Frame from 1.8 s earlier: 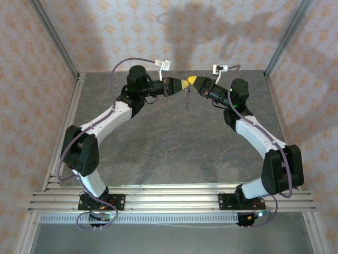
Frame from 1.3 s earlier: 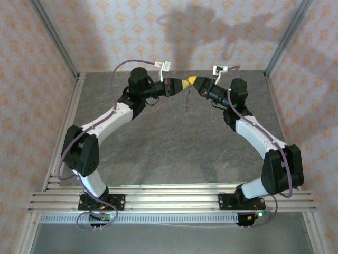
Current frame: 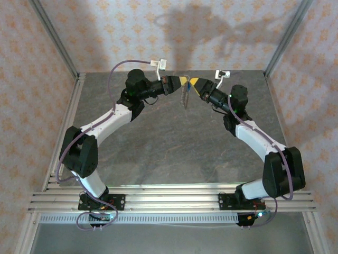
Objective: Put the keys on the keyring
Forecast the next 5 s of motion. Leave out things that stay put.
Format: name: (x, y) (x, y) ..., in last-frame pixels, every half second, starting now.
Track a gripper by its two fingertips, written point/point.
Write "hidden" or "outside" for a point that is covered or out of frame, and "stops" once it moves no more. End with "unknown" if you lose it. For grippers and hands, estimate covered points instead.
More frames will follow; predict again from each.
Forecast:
metal keyring with flat loop: (185, 94) (181, 94) (180, 93) (192, 93) (190, 88) (182, 88) (185, 89) (185, 90) (181, 89) (181, 87) (181, 83)
blue-headed keys: (189, 86) (187, 88) (187, 88) (189, 86) (191, 84) (189, 82) (189, 83) (187, 83) (185, 83) (185, 82) (186, 77)
robot's left gripper: (185, 79)/(185, 79) (185, 79)/(185, 79) (185, 78)/(185, 78) (184, 78)/(184, 78) (186, 76)/(186, 76) (183, 75)/(183, 75) (183, 74)/(183, 74) (183, 74)/(183, 74) (183, 74)/(183, 74) (173, 69)/(176, 67) (174, 59)/(178, 59)
robot's right gripper: (191, 80)/(192, 83) (189, 82)/(189, 82) (188, 83)/(188, 83) (204, 78)/(205, 80) (197, 66)/(197, 69) (193, 65)/(193, 68) (188, 68)/(189, 71) (186, 71)/(186, 71) (186, 71)/(186, 71) (188, 71)/(188, 71) (189, 60)/(189, 60)

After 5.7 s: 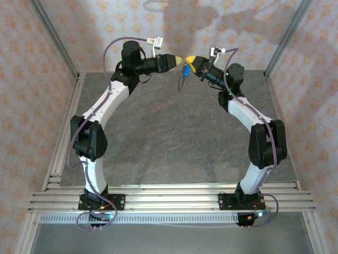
robot's left gripper: (178, 61)/(181, 60) (183, 60)/(185, 60) (183, 60)/(184, 59) (183, 60)/(185, 59) (185, 58)/(185, 58) (185, 61)/(186, 60) (186, 63)/(186, 63) (186, 66)/(186, 66) (187, 63)/(187, 63) stops
robot's right gripper: (187, 59)/(187, 59) (187, 58)/(187, 58) (187, 58)/(187, 58) (187, 59)/(187, 59) (188, 59)/(188, 59) (188, 61)/(188, 61) (187, 62)/(187, 62) (189, 62)/(189, 64) (196, 67)/(196, 70) (192, 71)/(192, 73) (192, 67)/(192, 69)

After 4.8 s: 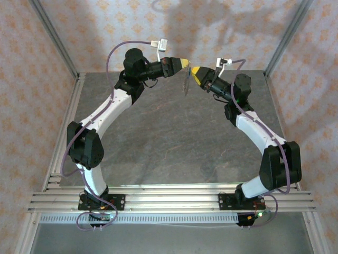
robot's right gripper: (192, 69)/(192, 72) (193, 65)/(193, 66) (193, 68)/(193, 68) (192, 79)/(192, 79) (203, 67)/(203, 69) (193, 62)/(193, 64) (193, 62)/(192, 62) (188, 69)/(188, 69) (201, 70)/(201, 71) (201, 61)/(201, 64) (193, 65)/(193, 67)

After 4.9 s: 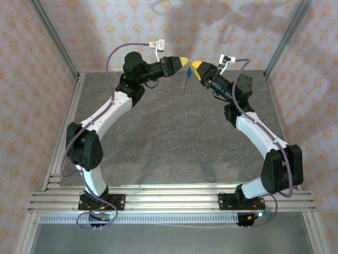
robot's right gripper: (194, 63)/(194, 66) (190, 69)/(192, 72) (194, 68)/(196, 70) (191, 68)/(193, 71) (192, 65)/(193, 67) (193, 64)/(193, 65) (192, 66)/(192, 66) (191, 67)/(191, 67) (188, 67)/(188, 67) (186, 66)/(186, 66) (183, 65)/(183, 65)

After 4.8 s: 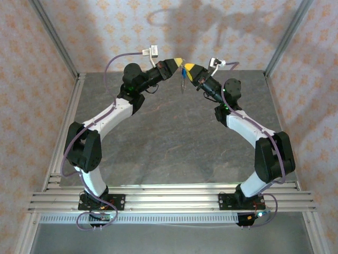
robot's right gripper: (185, 66)/(185, 66) (182, 65)/(182, 65) (198, 72)/(198, 75) (203, 61)/(204, 65) (188, 59)/(188, 62) (185, 59)/(185, 62) (184, 58)/(185, 61) (185, 59)/(185, 61) (189, 59)/(189, 62) (186, 59)/(186, 61) (184, 61)/(184, 62)

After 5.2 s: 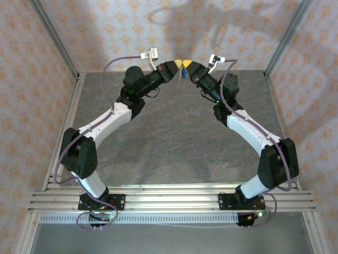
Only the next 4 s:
metal keyring with flat loop: (181, 78) (190, 80) (182, 85) (190, 87) (187, 87) (183, 89) (184, 88) (186, 88) (190, 83)
blue-headed keys: (184, 72) (190, 72) (189, 75) (189, 80) (187, 79) (190, 79) (190, 80) (191, 78) (193, 73)
robot's left gripper: (180, 61)/(180, 61) (178, 61)/(182, 60) (178, 55)/(181, 56) (183, 67)/(184, 68) (184, 68)/(185, 69) (188, 69)/(189, 70) (189, 70)/(189, 70) (188, 70)/(188, 70) (188, 66)/(188, 66)
robot's right gripper: (184, 62)/(184, 62) (192, 65)/(192, 65) (193, 65)/(193, 65) (190, 70)/(190, 70) (190, 70)/(190, 70) (190, 69)/(190, 69) (190, 69)/(190, 69) (195, 68)/(196, 70) (204, 71)/(206, 73)

